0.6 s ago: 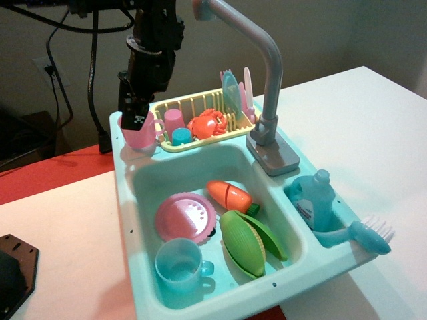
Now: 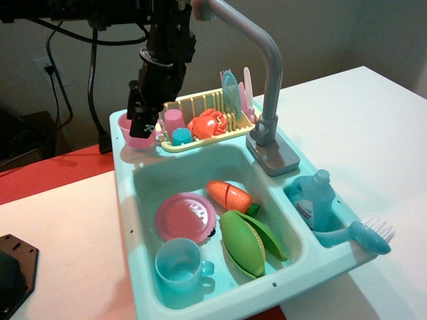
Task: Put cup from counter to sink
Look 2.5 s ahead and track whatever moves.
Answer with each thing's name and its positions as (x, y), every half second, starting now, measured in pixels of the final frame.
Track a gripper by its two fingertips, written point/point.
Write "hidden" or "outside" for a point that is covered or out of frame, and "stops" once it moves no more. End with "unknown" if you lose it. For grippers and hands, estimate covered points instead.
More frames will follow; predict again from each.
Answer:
pink cup: (140, 130) (141, 128) (139, 128) (149, 116) (196, 127) (202, 171)
robot gripper: (139, 138)/(143, 129) (139, 150)/(143, 137) (135, 149)/(139, 141) (147, 140)/(150, 133) (191, 156)/(194, 148) (196, 201)/(199, 193)

